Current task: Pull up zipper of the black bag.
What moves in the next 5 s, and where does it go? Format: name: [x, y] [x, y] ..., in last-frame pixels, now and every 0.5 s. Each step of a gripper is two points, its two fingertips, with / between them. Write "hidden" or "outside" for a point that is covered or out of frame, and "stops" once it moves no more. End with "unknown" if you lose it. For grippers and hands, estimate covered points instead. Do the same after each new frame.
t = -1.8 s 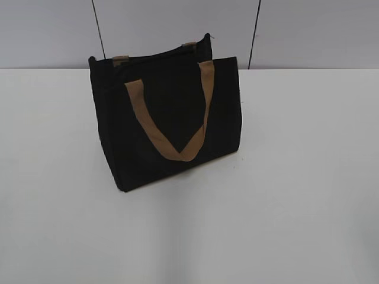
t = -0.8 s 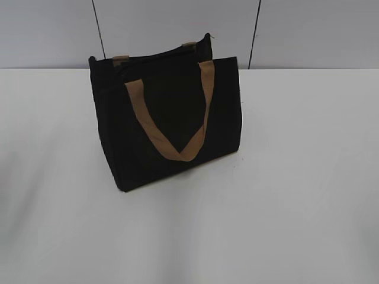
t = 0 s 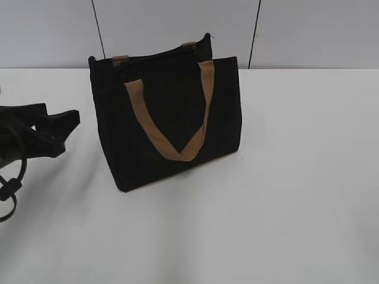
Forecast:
metal zipper pull with ring: hidden hidden hidden hidden [82, 84] [90, 78] [96, 74] stops
robot's left gripper: [44, 107]/[73, 114] [82, 131]/[103, 140] [106, 133]/[122, 141] [117, 132]/[121, 134] [94, 101]/[96, 102] [70, 59]/[71, 59] [64, 50]/[66, 51] stops
robot's right gripper: outside outside outside outside outside outside outside outside [336, 109]/[357, 80] [203, 103]/[214, 77] [120, 89]/[133, 66]

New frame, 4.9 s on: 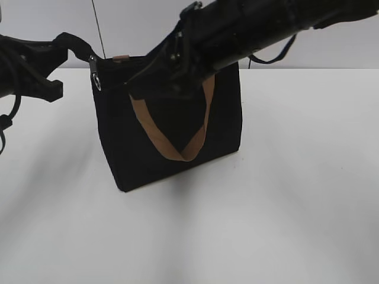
metal zipper pull with ring: [95, 73] [94, 72] [93, 68] [94, 64] [96, 59] [94, 61] [97, 61] [129, 56] [161, 52] [185, 51] [199, 55]
robot's left gripper: [62, 50]/[64, 51] [62, 50]/[63, 51] [62, 46]/[63, 47] [61, 39]/[63, 39] [61, 35]/[63, 35] [61, 33]/[63, 33] [61, 35]/[63, 36] [57, 82]/[59, 83] [47, 96]/[48, 96] [39, 98]/[41, 98] [30, 99]/[56, 102]
robot's right gripper: [132, 90]/[145, 67] [92, 92]/[109, 74] [84, 85]/[101, 73] [87, 83]/[103, 72] [96, 74]/[111, 65] [88, 87]/[100, 79] [96, 81]/[96, 81] [110, 61]/[110, 61] [155, 68]/[155, 68] [211, 50]/[211, 50] [203, 39]/[221, 29]

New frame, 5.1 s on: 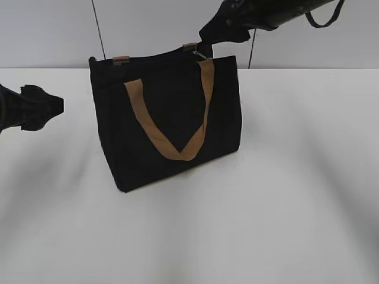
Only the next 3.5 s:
robot's left gripper: [27, 102]/[60, 104] outside/[20, 130] outside outside stops
robot's right gripper: [203, 39]/[224, 29] [255, 93]/[281, 86] [331, 134]/[362, 119] outside outside stops

